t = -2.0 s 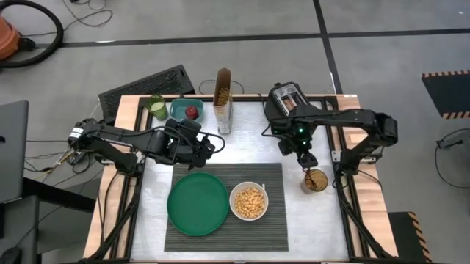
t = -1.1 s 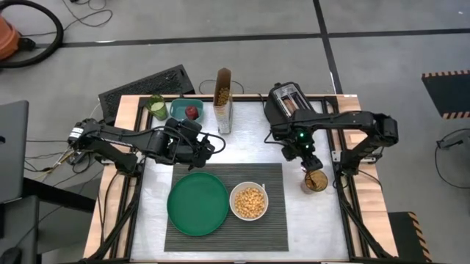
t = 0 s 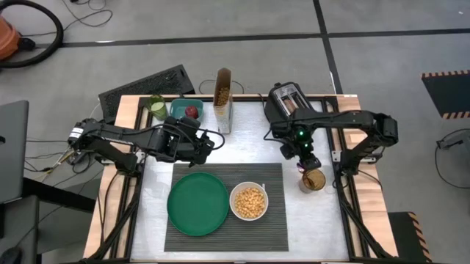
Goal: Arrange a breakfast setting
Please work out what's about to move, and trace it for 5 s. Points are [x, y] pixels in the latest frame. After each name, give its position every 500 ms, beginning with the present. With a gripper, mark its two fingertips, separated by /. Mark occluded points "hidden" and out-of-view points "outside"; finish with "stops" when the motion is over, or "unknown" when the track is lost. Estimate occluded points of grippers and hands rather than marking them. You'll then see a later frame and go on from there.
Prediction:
robot's right gripper: [307, 169]/[304, 163] [305, 171]/[301, 164] [302, 171]/[297, 165] [299, 170]/[293, 165] [298, 174]/[291, 168] [304, 172]/[298, 166] [306, 175]/[301, 169] [303, 174]/[298, 169] [296, 177]/[291, 168] [298, 182]/[300, 170] [294, 186]/[302, 176]

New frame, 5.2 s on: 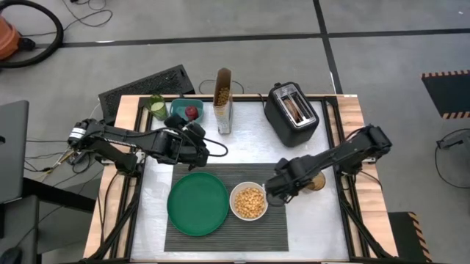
robot's right gripper: [293, 184]/[302, 175] [293, 181]/[301, 173] [293, 180]/[302, 173] [293, 179]/[302, 173] [294, 177]/[303, 171] [297, 177]/[301, 175] [299, 178]/[300, 176] [301, 178]/[302, 178] [299, 171]/[300, 169] [295, 176]/[297, 163] [298, 174]/[293, 162]

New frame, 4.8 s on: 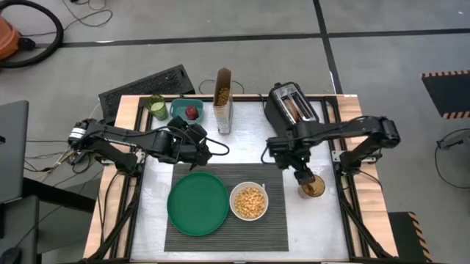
amber cup: [312, 186] [312, 186] [312, 186] [312, 186] [312, 185] [312, 178] [311, 171] [309, 165] stops
robot's right gripper: [300, 178]/[295, 164] [301, 180]/[293, 169] [304, 181]/[296, 171] [303, 180]/[297, 173] [301, 178]/[299, 175] [301, 177]/[300, 175] [301, 175]/[300, 173] [303, 172]/[303, 171] [304, 172]/[304, 171] [303, 161]/[303, 161] [303, 160]/[303, 159]

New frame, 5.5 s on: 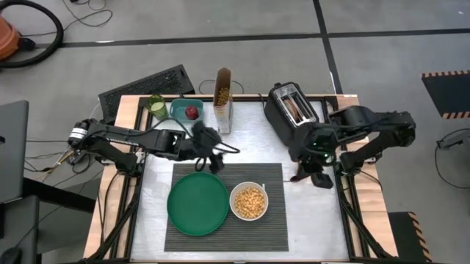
iridescent spoon: [296, 181] [272, 169] [247, 158] [246, 154] [245, 149] [242, 123] [234, 106] [227, 100] stops
robot's left gripper: [219, 137]/[226, 150] [247, 137]/[247, 151] [248, 151]/[246, 165] [247, 152]/[247, 157] [247, 151]/[247, 151] [242, 128]/[242, 128] [228, 110]/[228, 110] [216, 98]/[216, 98] stops
robot's right gripper: [296, 180]/[296, 180] [272, 166]/[272, 165] [262, 157]/[262, 157] [262, 152]/[262, 151] [261, 148]/[261, 146] [258, 113]/[260, 106] [247, 94]/[251, 93] [246, 101]/[250, 102] [236, 105]/[240, 106] [238, 97]/[242, 99] [240, 100]/[240, 100]

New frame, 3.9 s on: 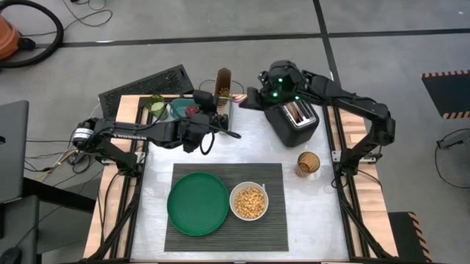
iridescent spoon: [224, 98] [224, 98] [224, 98] [229, 102] [252, 114] [274, 148] [281, 174] [281, 187] [281, 200] [275, 203] [274, 204]
robot's left gripper: [217, 95]/[217, 95] [218, 95]/[218, 95] [218, 95]/[218, 95] [222, 102]/[223, 106] [213, 111]/[217, 123] [213, 128]/[219, 142] [207, 129]/[214, 142] [199, 117]/[205, 129] [195, 116]/[203, 128] [193, 115]/[201, 127] [191, 112]/[199, 124]
robot's right gripper: [239, 105]/[243, 107] [237, 98]/[242, 100] [240, 100]/[240, 100] [242, 100]/[242, 100] [268, 105]/[269, 105] [287, 133]/[287, 132] [292, 164]/[291, 164] [280, 183]/[279, 183] [278, 186]/[278, 186] [273, 187]/[273, 186] [272, 187]/[272, 187]

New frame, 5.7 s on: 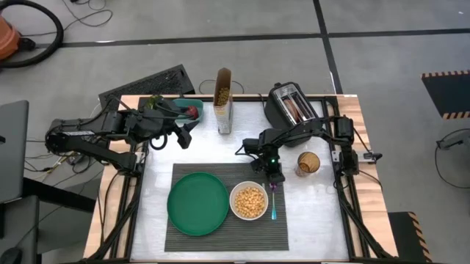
robot's left gripper: [190, 109]/[199, 120] [191, 112]/[200, 124] [180, 98]/[190, 110] [176, 94]/[186, 103] [181, 98]/[190, 107] [184, 102]/[195, 111] [185, 103]/[196, 113] [185, 104]/[195, 113] [185, 108]/[195, 117] [188, 108]/[196, 116] [186, 111]/[192, 117]
robot's right gripper: [271, 185]/[270, 182] [270, 183]/[268, 177] [265, 162]/[264, 156] [258, 134]/[257, 129] [272, 123]/[272, 117] [272, 128]/[272, 122] [272, 128]/[272, 121] [272, 127]/[272, 120] stops

